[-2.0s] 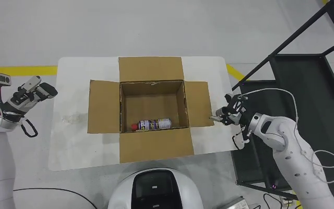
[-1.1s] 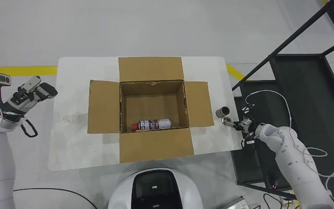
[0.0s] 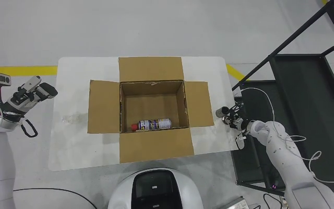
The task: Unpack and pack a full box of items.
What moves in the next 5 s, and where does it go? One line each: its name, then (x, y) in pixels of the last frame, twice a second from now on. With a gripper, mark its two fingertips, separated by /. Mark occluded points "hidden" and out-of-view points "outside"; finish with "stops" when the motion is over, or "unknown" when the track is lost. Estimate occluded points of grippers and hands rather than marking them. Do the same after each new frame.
silver metal flange: (226, 121) (233, 115) (232, 108) (205, 100) (192, 101) (178, 98) (156, 98) (144, 105) (142, 113) (142, 117) (142, 117)
robot's right gripper: (224, 120)/(226, 118) (229, 119)/(230, 117) (235, 107)/(236, 106) (201, 102)/(202, 100) (191, 102)/(192, 99) (185, 102)/(186, 100) (148, 97)/(148, 94) (143, 105)/(143, 102) (140, 116)/(143, 90) (176, 112)/(185, 84) (213, 116)/(228, 96)

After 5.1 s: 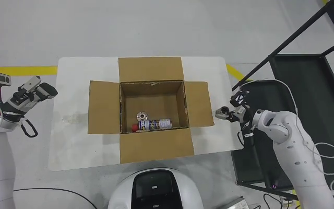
dark metal cylinder: (222, 112) (222, 112) (222, 112) (222, 112) (223, 111) (225, 98) (205, 90) (174, 93) (163, 102) (169, 111) (172, 115)
robot's left gripper: (55, 85)/(36, 78) (55, 85)/(36, 78) (55, 85)/(36, 78) (55, 85)/(36, 78) (55, 85)/(36, 78) (55, 85)/(36, 78) (55, 85)/(36, 78) (55, 85)/(36, 78) (55, 85)/(36, 78) (55, 85)/(36, 78) (64, 88)/(56, 80)
robot's right gripper: (215, 117)/(231, 98) (218, 118)/(234, 103) (215, 117)/(232, 105) (214, 115)/(231, 105) (216, 112)/(223, 108) (222, 98)/(230, 93) (202, 94)/(208, 83) (162, 99)/(164, 87) (156, 109)/(158, 98) (156, 115)/(159, 95) (151, 120)/(153, 89)

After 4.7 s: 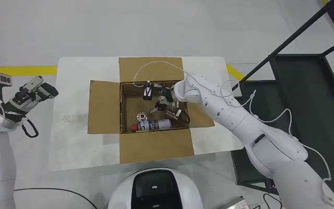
robot's left gripper: (56, 85)/(38, 78) (74, 89)/(69, 82) (96, 88)/(88, 78) (110, 80)/(98, 71) (135, 86)/(135, 81) (138, 93)/(142, 90) (134, 86)/(136, 84) (105, 69)/(95, 66) (96, 77)/(90, 73) (110, 65)/(103, 60) (115, 62)/(110, 55)
robot's right gripper: (151, 115)/(155, 89) (160, 126)/(162, 95) (160, 126)/(162, 95) (195, 103)/(194, 89) (216, 98)/(212, 94) (211, 104)/(210, 105) (206, 102)/(202, 98) (187, 112)/(183, 100) (171, 118)/(174, 106) (188, 115)/(184, 103) (192, 117)/(187, 105)

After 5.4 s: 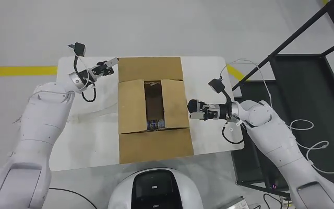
robot's left gripper: (114, 65)/(118, 60) (120, 66)/(128, 59) (121, 60)/(116, 51) (125, 68)/(118, 60) (125, 78)/(122, 72) (129, 87)/(130, 86) (131, 88)/(134, 90) (129, 84)/(131, 86) (127, 82)/(129, 83) (126, 82)/(128, 82) (127, 84)/(129, 85)
robot's right gripper: (192, 117)/(187, 105) (192, 117)/(187, 105) (192, 117)/(187, 105) (188, 116)/(185, 106) (171, 115)/(176, 105) (188, 124)/(191, 116) (185, 148)/(190, 136) (184, 148)/(181, 140) (180, 127)/(178, 121) (174, 111)/(177, 107) (176, 114)/(176, 109)

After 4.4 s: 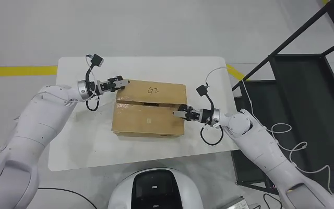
robot's left gripper: (126, 82)/(128, 82) (126, 84)/(128, 85) (126, 84)/(128, 86) (122, 77)/(115, 75) (120, 77)/(110, 75) (101, 80)/(82, 75) (104, 100)/(87, 91) (106, 103)/(90, 93) (104, 118)/(91, 106) (99, 116)/(86, 102) (95, 106)/(90, 101)
robot's right gripper: (174, 113)/(177, 109) (174, 116)/(175, 110) (174, 106)/(177, 105) stops

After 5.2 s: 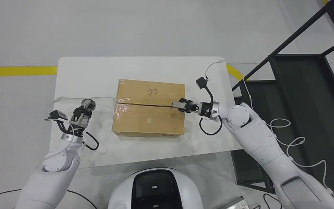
cardboard box: (149, 108) (149, 108) (150, 108) (152, 110) (156, 113) stops
clear tape strip: (85, 102) (90, 89) (102, 90) (115, 95) (123, 98) (127, 99) (138, 103) (153, 108) (156, 109) stops
robot's left gripper: (90, 98)/(90, 98) (103, 87)/(103, 87) (122, 91)/(122, 91) (135, 98)/(135, 98) (144, 104)/(144, 104) (144, 106)/(151, 105) (143, 104)/(154, 104) (156, 105)/(169, 106) (150, 95)/(160, 96) (101, 96)/(100, 96) (67, 96)/(59, 92)
robot's right gripper: (173, 103)/(177, 103) (173, 103)/(177, 103) (173, 103)/(177, 103) (173, 103)/(177, 103) (173, 103)/(177, 103) (173, 103)/(177, 103) (184, 94)/(184, 95) (217, 85)/(209, 91) (215, 86)/(206, 90) (185, 95)/(178, 99) (138, 108)/(144, 114)

